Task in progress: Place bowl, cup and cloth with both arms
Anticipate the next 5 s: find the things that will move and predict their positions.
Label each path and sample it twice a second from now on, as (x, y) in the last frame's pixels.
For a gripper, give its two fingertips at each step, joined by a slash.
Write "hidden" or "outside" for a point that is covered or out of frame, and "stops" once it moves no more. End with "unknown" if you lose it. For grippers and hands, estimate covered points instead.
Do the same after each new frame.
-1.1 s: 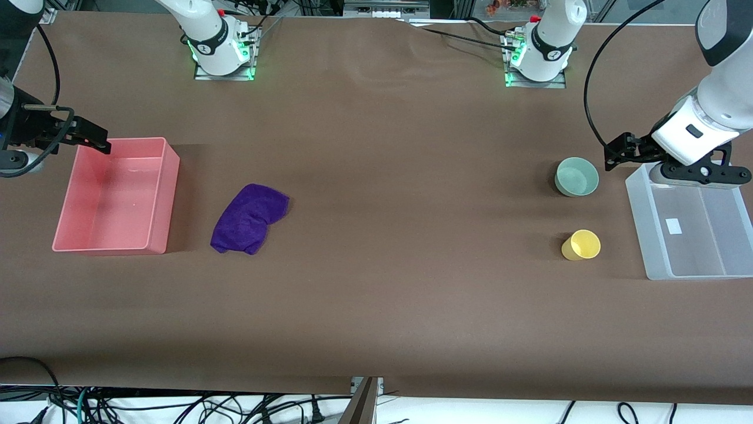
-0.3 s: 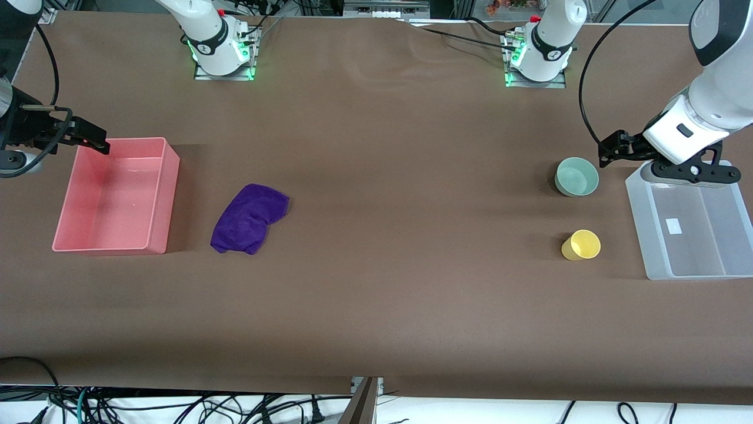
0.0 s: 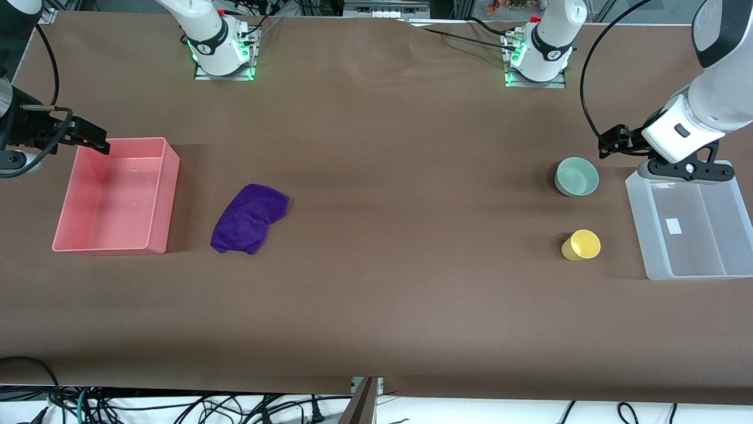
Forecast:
purple cloth: (249, 218) (249, 218) (249, 218) (249, 218) (249, 218) (248, 220) (182, 203) (109, 185) (134, 198) stops
green bowl: (576, 177) (576, 177) (576, 177) (576, 177) (580, 182) (635, 183) (663, 203) (680, 226) (682, 227) hidden hidden
robot's left gripper: (603, 153)/(647, 158) (610, 146)/(648, 163) (594, 177)/(622, 198) (581, 188)/(594, 201) (591, 198)/(592, 199) (650, 196)/(650, 197) (702, 224)/(703, 225) (697, 237)/(703, 243) (682, 213)/(711, 235) (594, 239)/(627, 249) (588, 243)/(603, 247)
robot's right gripper: (58, 150)/(106, 150) (70, 152)/(116, 152) (158, 196)/(195, 193) (205, 214)/(237, 214) (235, 219)/(262, 219) (242, 221)/(247, 221) (154, 192)/(156, 192) (94, 185)/(96, 185) (100, 192)/(112, 189) (87, 188)/(126, 176) (98, 165)/(143, 162)

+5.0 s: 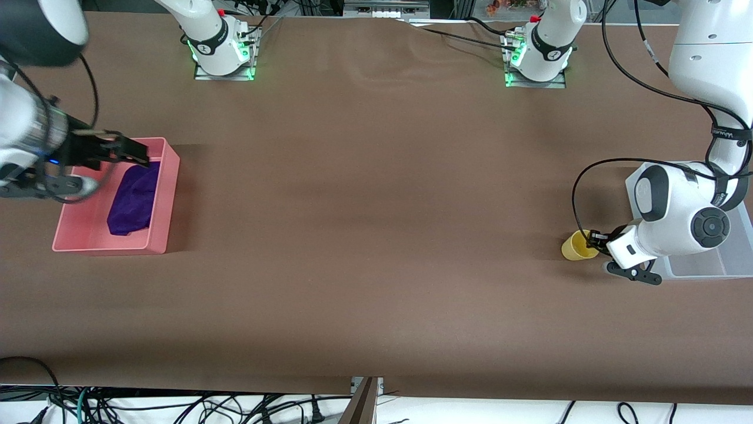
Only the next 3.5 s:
yellow cup: (580, 245) (594, 232) (678, 209) (687, 219) (686, 227) stops
robot's left gripper: (588, 243)/(604, 247) (605, 236)/(606, 237) (699, 208)/(700, 208) (713, 227)/(714, 227) (703, 225)/(719, 234) (660, 197)/(699, 212) (594, 196)/(637, 204) (610, 172)/(655, 175)
robot's right gripper: (103, 166)/(148, 163) (57, 149)/(107, 149) (65, 148)/(115, 147) stops

